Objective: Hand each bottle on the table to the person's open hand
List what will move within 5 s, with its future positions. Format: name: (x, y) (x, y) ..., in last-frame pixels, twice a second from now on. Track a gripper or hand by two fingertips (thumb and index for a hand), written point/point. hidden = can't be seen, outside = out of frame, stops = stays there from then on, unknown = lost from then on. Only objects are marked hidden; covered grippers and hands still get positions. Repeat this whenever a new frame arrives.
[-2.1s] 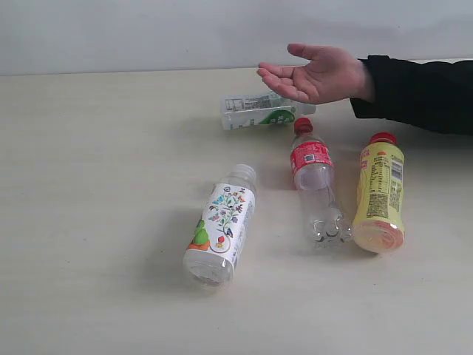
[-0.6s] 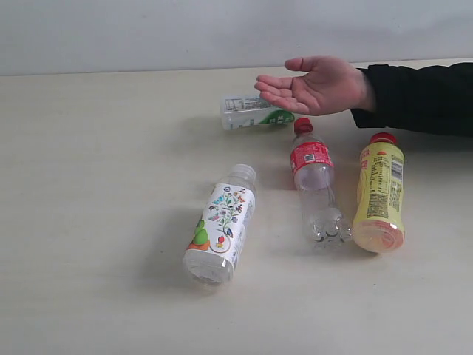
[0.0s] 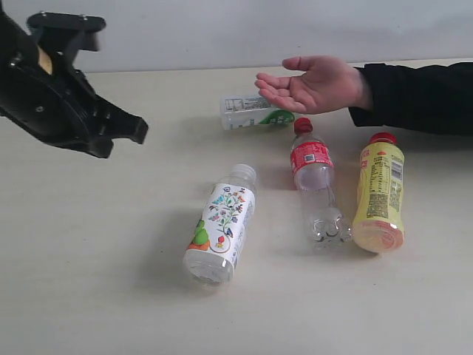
bottle with white floral label: (222, 224) (222, 224) (219, 222) (217, 218) (219, 210) (263, 122) (314, 59) (294, 60) (287, 68) stops
person's hand: (283, 63)/(256, 75) (276, 62)/(247, 75) (274, 64)/(246, 78) (273, 66)/(245, 80) (273, 67)/(245, 81) (273, 67)/(245, 81) (274, 67)/(245, 81) (275, 67)/(246, 82) (276, 66)/(248, 83) (278, 64)/(250, 82) (283, 61)/(254, 77)
robot's left gripper: (109, 153)/(110, 153) (175, 168)/(216, 189) (202, 200)/(248, 227) (209, 216)/(252, 243) (213, 214)/(250, 237) (253, 132)/(300, 144) (322, 35)/(378, 14) (286, 85)/(321, 55) (295, 92)/(327, 61) (289, 95)/(333, 53) (285, 79)/(337, 44)

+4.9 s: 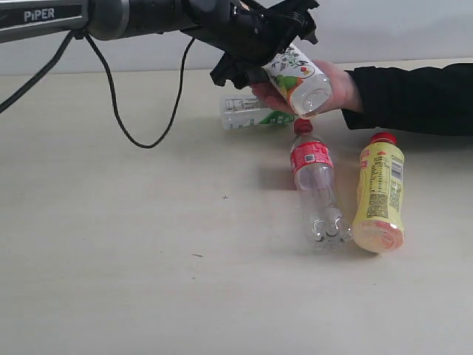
clear bottle with red label: (318, 185) (318, 185) (318, 185) (318, 185) (318, 185) (315, 185) (306, 184) (294, 184) (289, 170) (290, 140) (289, 110)
person's hand: (281, 62)/(251, 81) (288, 58)/(260, 71) outside outside (282, 61)/(255, 74) (278, 58)/(246, 73) (276, 58)/(244, 73) (276, 57)/(243, 72) (272, 59)/(238, 72) (270, 61)/(236, 74) (271, 62)/(236, 77)
robot's left gripper: (287, 86)/(336, 48) (273, 71)/(328, 62) (307, 171)/(367, 182) (304, 194)/(366, 199) (300, 186)/(366, 193) (296, 195)/(359, 201) (304, 202)/(339, 206) (294, 207)/(328, 213) (278, 193)/(314, 203) (288, 144)/(329, 152) (303, 88)/(345, 81)

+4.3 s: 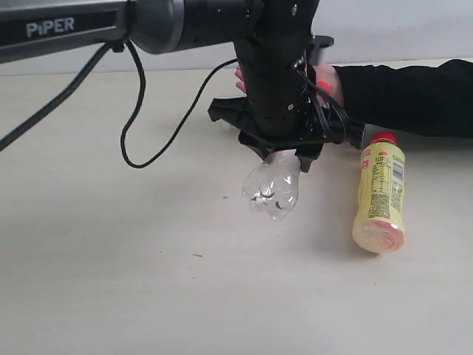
clear bottle with red label: (291, 152) (289, 122) (288, 91) (286, 61) (287, 64) (289, 67) (289, 72) (291, 67) (293, 68) hidden hidden
person's hand: (270, 61)/(236, 72) (270, 61)/(236, 75) (271, 62)/(237, 78) (272, 63)/(237, 81) (276, 61)/(242, 81) (280, 59)/(247, 79) (288, 54)/(254, 73) (297, 49)/(255, 60) (305, 44)/(252, 58) outside outside
robot's left gripper: (279, 167)/(318, 177) (307, 110)/(351, 112) (287, 64)/(323, 51) (291, 78)/(322, 60) (288, 98)/(313, 79) (303, 93)/(327, 71) (300, 95)/(336, 58) (295, 87)/(341, 39) (286, 101)/(336, 57) (312, 154)/(387, 149) (327, 187)/(404, 229)

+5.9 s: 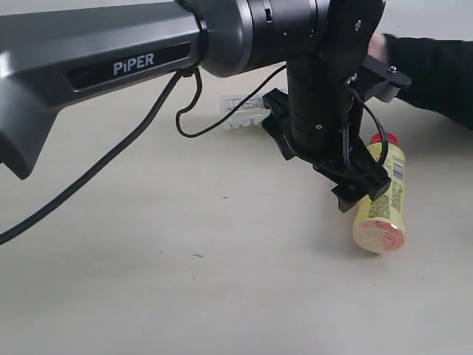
bottle with green and white label: (266, 109) (266, 109) (266, 109) (266, 109) (266, 109) (266, 109) (264, 110) (254, 114) (237, 111) (235, 113) (242, 119)
person's hand: (329, 31)/(299, 44) (265, 53)/(236, 63) (274, 44)/(246, 53) (282, 34)/(252, 41) (289, 24)/(255, 25) (291, 16)/(259, 12) (292, 13)/(260, 7) (290, 16)/(258, 10) (287, 19)/(256, 14) (282, 28)/(251, 27) (276, 39)/(245, 44)
robot's left gripper: (303, 165)/(361, 219) (270, 120)/(303, 176) (246, 105)/(259, 156) (264, 91)/(273, 142) (266, 92)/(274, 143) (251, 91)/(260, 139) (257, 91)/(267, 139) (251, 106)/(258, 138) (226, 107)/(235, 138) (186, 111)/(199, 144) (215, 113)/(236, 155)

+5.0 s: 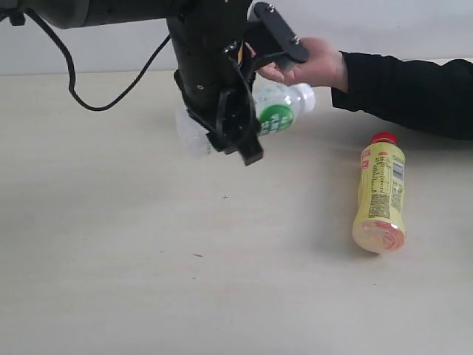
bottle with green and white label: (242, 119) (287, 71) (310, 43) (302, 44) (298, 44) (299, 43) (300, 48) (373, 56) (464, 65) hidden hidden
person's hand: (276, 39)/(245, 44) (275, 41)/(244, 49) (274, 43)/(244, 54) (276, 44)/(246, 59) (282, 42)/(251, 63) (286, 40)/(256, 61) (294, 36)/(263, 58) (367, 21)/(340, 44) (456, 2)/(435, 27) outside (430, 0)/(390, 22)
robot's left gripper: (215, 113)/(236, 155) (266, 77)/(315, 96) (298, 69)/(348, 62) (298, 77)/(341, 63) (310, 75)/(350, 49) (315, 78)/(349, 44) (313, 82)/(357, 36) (314, 95)/(368, 58) (357, 199)/(430, 223) (385, 171)/(460, 203) (364, 192)/(425, 228)

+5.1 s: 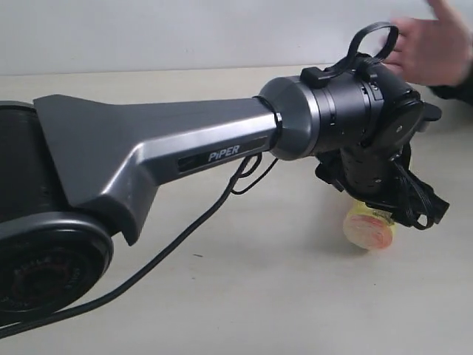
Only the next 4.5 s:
yellow bottle with red cap: (378, 192) (373, 191) (374, 171) (384, 88) (326, 59) (299, 51) (293, 58) (295, 62) (296, 68) (295, 71)
person's hand: (430, 0)/(390, 22) (346, 30)/(311, 46) (279, 55)/(246, 66) (278, 59)/(245, 71) (278, 59)/(246, 72) (280, 59)/(249, 74) (282, 59)/(253, 78) (287, 58)/(256, 77) (292, 56)/(260, 76) (296, 55)/(263, 75)
robot's left gripper: (363, 196)/(424, 231) (355, 217)/(411, 251) (351, 216)/(398, 247) (366, 108)/(428, 131) (294, 73)/(348, 67) (308, 91)/(356, 82) (297, 96)/(342, 83) (296, 95)/(340, 82) (293, 96)/(343, 80) (289, 100)/(342, 85)

